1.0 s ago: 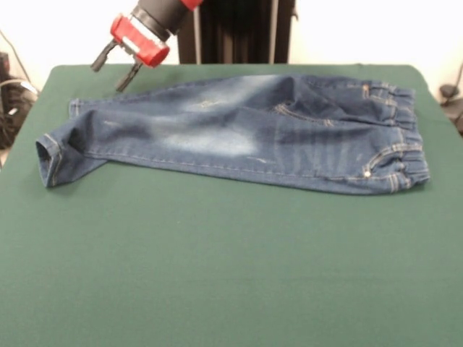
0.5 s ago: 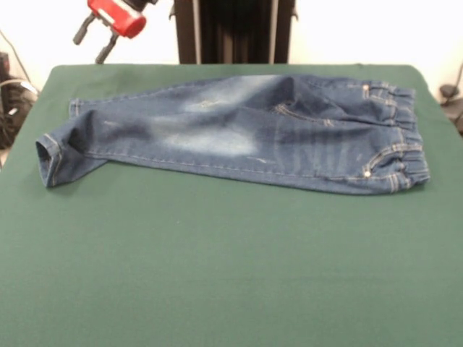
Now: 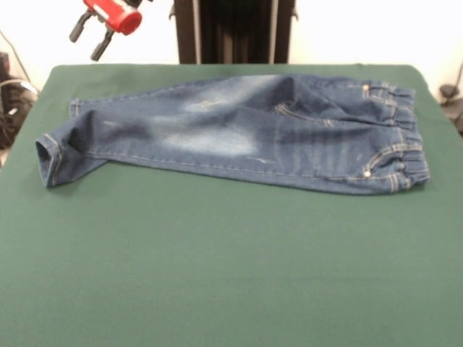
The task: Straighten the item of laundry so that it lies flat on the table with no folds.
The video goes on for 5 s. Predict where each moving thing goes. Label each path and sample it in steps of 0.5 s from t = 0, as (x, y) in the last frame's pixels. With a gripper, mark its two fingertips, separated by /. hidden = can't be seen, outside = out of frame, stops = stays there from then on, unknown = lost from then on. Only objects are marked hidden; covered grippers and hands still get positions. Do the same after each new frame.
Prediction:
gripper: (95, 57)/(80, 43) (117, 72)/(102, 61) (135, 85)/(120, 75) (139, 91)/(125, 81) (139, 91)/(125, 81) (143, 88)/(129, 78) (147, 82)/(132, 72) (156, 89)/(142, 79) stops

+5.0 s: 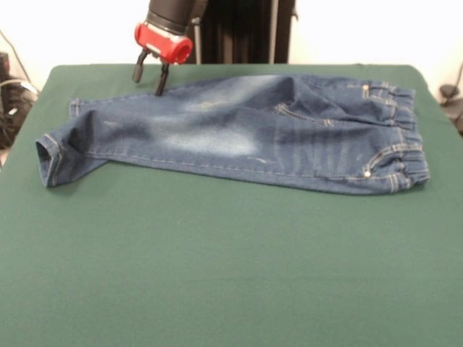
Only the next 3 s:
gripper: (156, 90)/(141, 81) (151, 93)/(135, 84) (146, 100)/(128, 91) (145, 109)/(127, 100) (131, 118)/(112, 109) (124, 120)/(104, 110) (117, 120)/(96, 110)

